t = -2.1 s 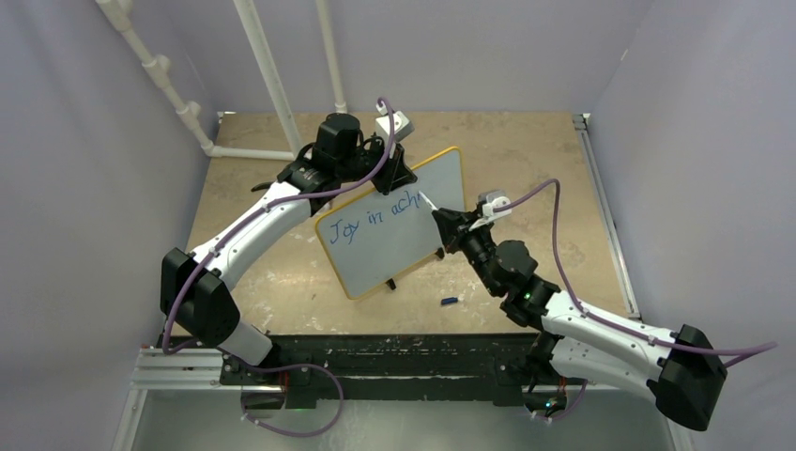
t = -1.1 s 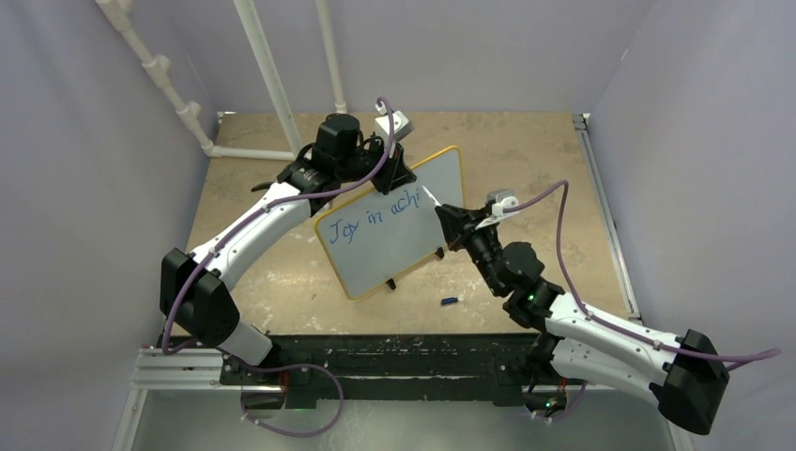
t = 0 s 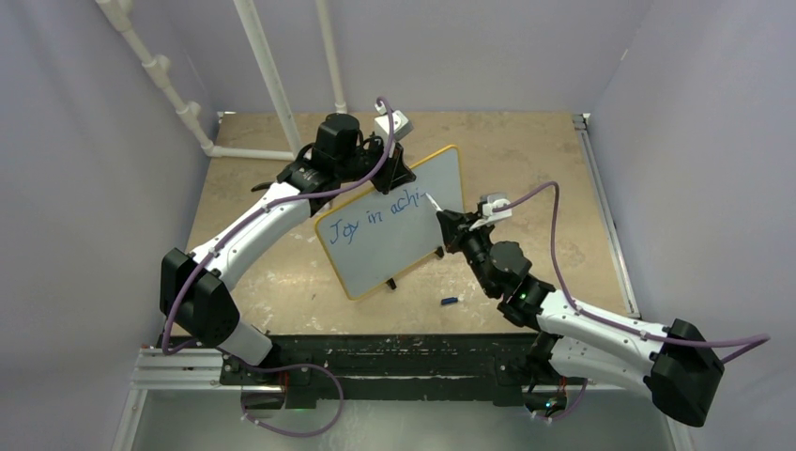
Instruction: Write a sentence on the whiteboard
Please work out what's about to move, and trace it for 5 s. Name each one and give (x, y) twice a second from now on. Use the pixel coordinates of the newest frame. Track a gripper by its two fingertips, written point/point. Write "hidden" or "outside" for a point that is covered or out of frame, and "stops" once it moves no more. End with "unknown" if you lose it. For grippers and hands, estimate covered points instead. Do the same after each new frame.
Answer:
white marker pen: (440, 212) (439, 208) (437, 214) (439, 215) (439, 213) (438, 211) (438, 209) (438, 209) (444, 207) (458, 205) (463, 213)
robot's right gripper: (440, 210)/(442, 210) (440, 208)/(441, 207) (437, 214)/(439, 213) (439, 214)/(441, 213) (446, 206)/(448, 205) (441, 208)/(443, 207) (439, 208)/(440, 208) (438, 208)/(440, 208) (443, 206)/(445, 206) (462, 205)/(463, 204) (465, 214)/(467, 213)

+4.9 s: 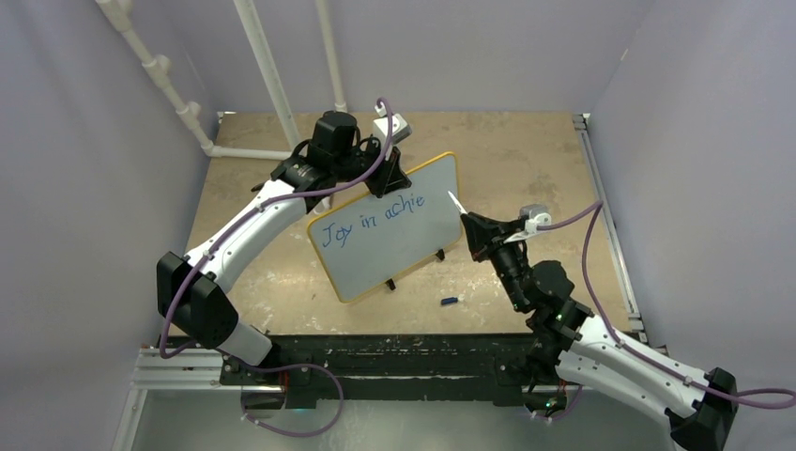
white marker pen: (463, 212) (463, 218) (455, 219) (451, 217) (457, 213) (461, 213) (458, 214) (452, 210) (446, 208) stops
robot's left gripper: (409, 180)/(410, 182) (401, 166)/(414, 181) (405, 155)/(424, 176) (409, 157)/(424, 173) (409, 160)/(423, 174) (410, 161)/(420, 172) (416, 168)/(418, 170) stops
robot's right gripper: (465, 212)/(467, 212) (464, 218)/(466, 218) (457, 220)/(458, 219) (450, 218)/(451, 217) (461, 210)/(463, 210) (461, 215)/(463, 214) (459, 215)/(460, 214) (453, 205)/(455, 204) (443, 207)/(444, 206) stops

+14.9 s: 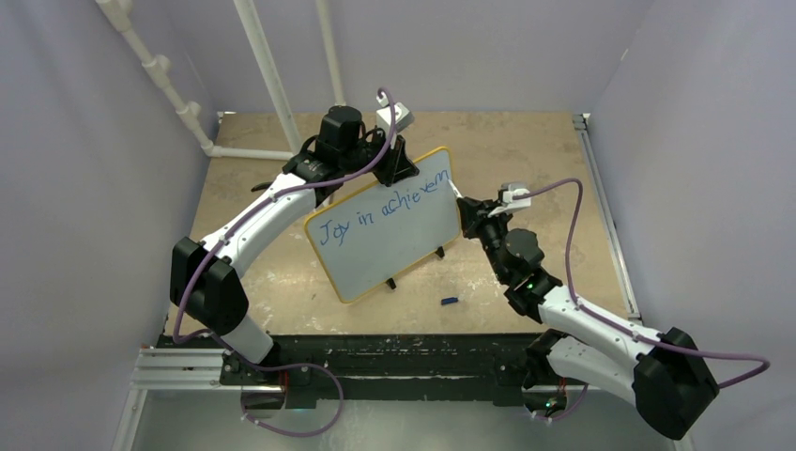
white marker pen: (460, 198) (457, 206) (438, 225) (400, 252) (362, 270) (347, 276) (348, 277) (350, 279) stops
robot's left gripper: (416, 168)/(418, 170) (403, 157)/(418, 171) (344, 147)/(374, 162) (282, 191)/(319, 199) (294, 221)/(319, 226) (297, 226)/(316, 229) (305, 229)/(317, 231) stops
robot's right gripper: (461, 197)/(462, 197) (461, 202)/(462, 202) (443, 222)/(445, 221) (399, 255)/(400, 253) (360, 270)/(361, 269) (345, 276)/(347, 274) (345, 276)/(347, 275) (348, 278)/(350, 276) (348, 281)/(350, 280) (350, 281)/(352, 280) (355, 277)/(356, 276)

